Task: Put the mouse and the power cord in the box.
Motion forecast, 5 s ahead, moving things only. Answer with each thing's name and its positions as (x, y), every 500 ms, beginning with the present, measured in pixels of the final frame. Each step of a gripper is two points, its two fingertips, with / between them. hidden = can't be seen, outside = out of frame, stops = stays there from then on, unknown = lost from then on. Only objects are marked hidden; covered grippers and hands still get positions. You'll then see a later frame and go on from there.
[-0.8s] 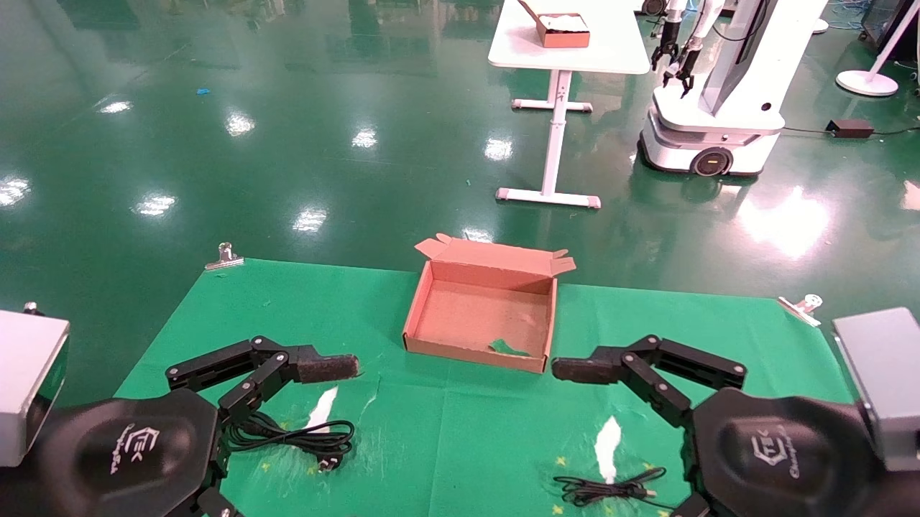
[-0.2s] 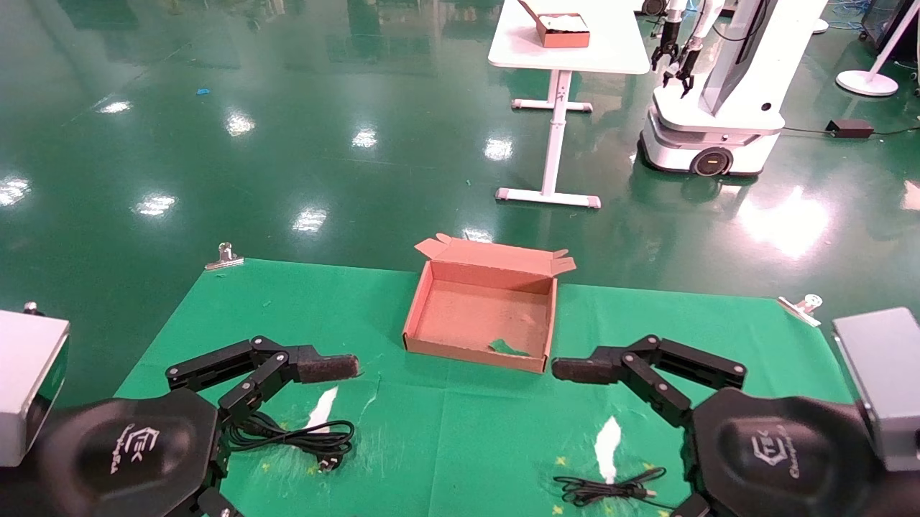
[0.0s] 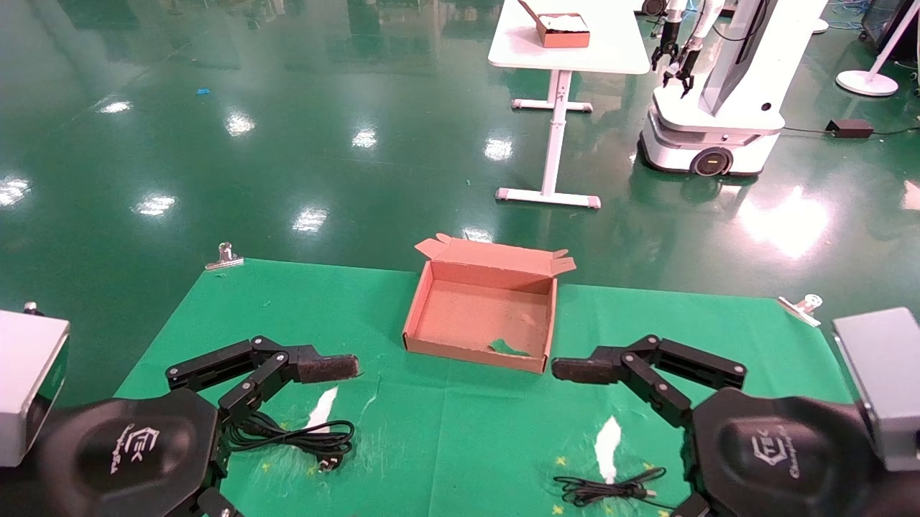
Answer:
black coiled power cord: (289, 438) (289, 438) (289, 438) (289, 438) (289, 438) (289, 438) (289, 438) (291, 437) (321, 375) (391, 221) (382, 214)
black wired mouse: (742, 487) (742, 487) (742, 487) (742, 487) (741, 486) (740, 486) (739, 485) (739, 484) (700, 426) (602, 281) (548, 302)
robot's left gripper: (346, 514)/(345, 386) outside/(347, 423) (305, 490)/(315, 422) (284, 458)/(296, 401) (277, 463)/(291, 406) (274, 466)/(288, 411) (281, 458)/(291, 417) (287, 446)/(291, 428) (310, 442)/(311, 433) (387, 241)/(383, 235) (367, 168)/(362, 162)
robot's right gripper: (561, 494)/(569, 370) (572, 500)/(579, 394) (634, 485)/(631, 414) (626, 469)/(616, 409) (620, 481)/(609, 422) (619, 477)/(609, 422) (613, 469)/(606, 430) (609, 457)/(606, 442) (615, 417)/(615, 413) (599, 256)/(600, 253) (506, 268)/(507, 265)

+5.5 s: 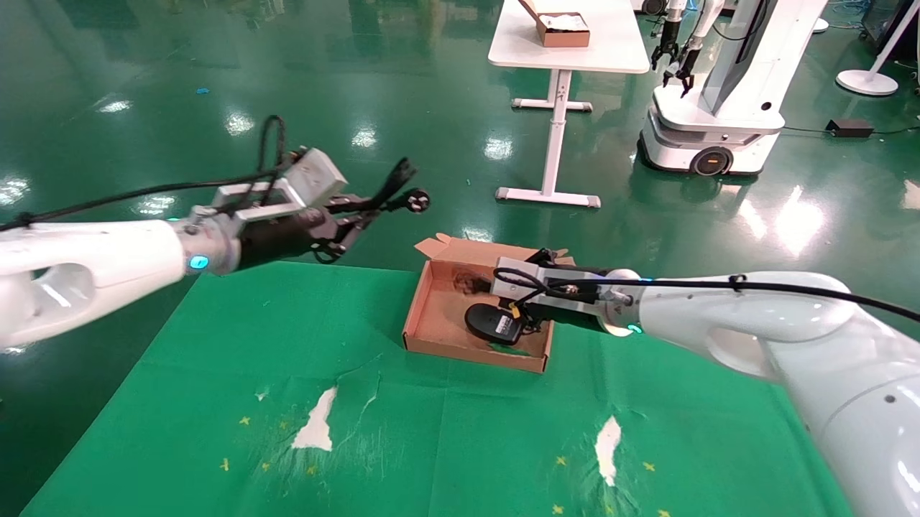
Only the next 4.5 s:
black coiled power cord: (372, 207) (476, 281) (476, 234) (475, 271) (474, 307) stops
robot's left gripper: (387, 221)/(383, 215) (466, 270)/(464, 263) (473, 242)/(471, 235) (471, 246)/(465, 232) (457, 261)/(437, 228) (429, 294)/(399, 240) (389, 377)/(367, 293) outside/(346, 388) stops
robot's right gripper: (508, 274)/(509, 270) (592, 185)/(598, 167) (598, 188)/(611, 142) (592, 199)/(611, 140) (574, 217)/(603, 155) (564, 252)/(596, 187) (558, 335)/(584, 254) (561, 494)/(568, 369) (562, 512)/(568, 382) (561, 499)/(568, 373)

